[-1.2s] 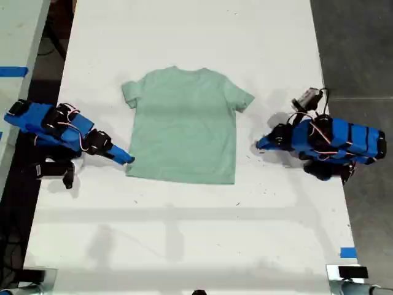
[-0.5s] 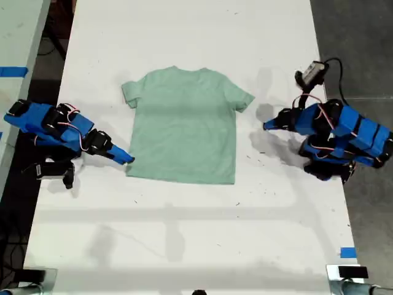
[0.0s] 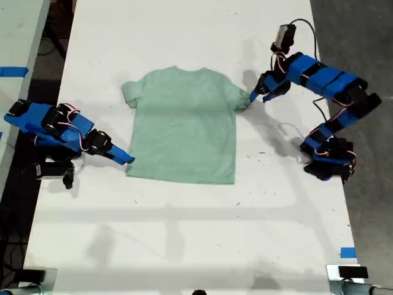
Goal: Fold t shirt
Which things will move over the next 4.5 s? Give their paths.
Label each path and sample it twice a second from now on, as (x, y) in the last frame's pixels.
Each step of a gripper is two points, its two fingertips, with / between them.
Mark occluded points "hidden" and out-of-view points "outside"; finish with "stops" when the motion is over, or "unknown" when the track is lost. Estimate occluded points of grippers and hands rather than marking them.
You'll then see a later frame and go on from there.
robot's right gripper: (262, 95)/(270, 96) (254, 96)/(263, 98) (254, 95)/(255, 95) (220, 88)/(221, 88) (190, 101)/(194, 101) (229, 103)/(230, 103) (257, 138)/(258, 138) (259, 139)/(260, 140) stops

